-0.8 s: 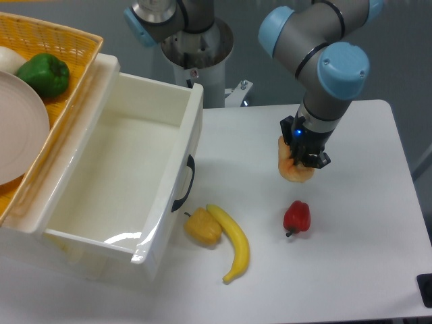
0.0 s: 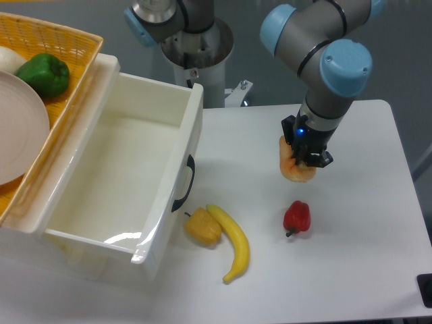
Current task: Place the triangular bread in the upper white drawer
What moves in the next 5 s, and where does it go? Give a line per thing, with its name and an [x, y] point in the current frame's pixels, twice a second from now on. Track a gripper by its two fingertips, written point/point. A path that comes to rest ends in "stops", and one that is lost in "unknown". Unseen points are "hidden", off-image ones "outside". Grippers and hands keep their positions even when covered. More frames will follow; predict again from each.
triangular bread: [296, 161] [287, 161] [279, 161] [247, 157] [208, 152] [170, 146] [140, 146] [137, 184] [129, 205] [120, 225] [119, 227]
gripper: [297, 162]/[294, 159] [298, 161]/[295, 158] [288, 160]/[283, 158] [262, 162]/[257, 160] [215, 152]/[209, 150] [180, 144]/[175, 142] [146, 143]/[135, 138] [150, 151]/[115, 133] [150, 151]/[111, 130] [197, 149]/[152, 130] [234, 148]/[189, 135]

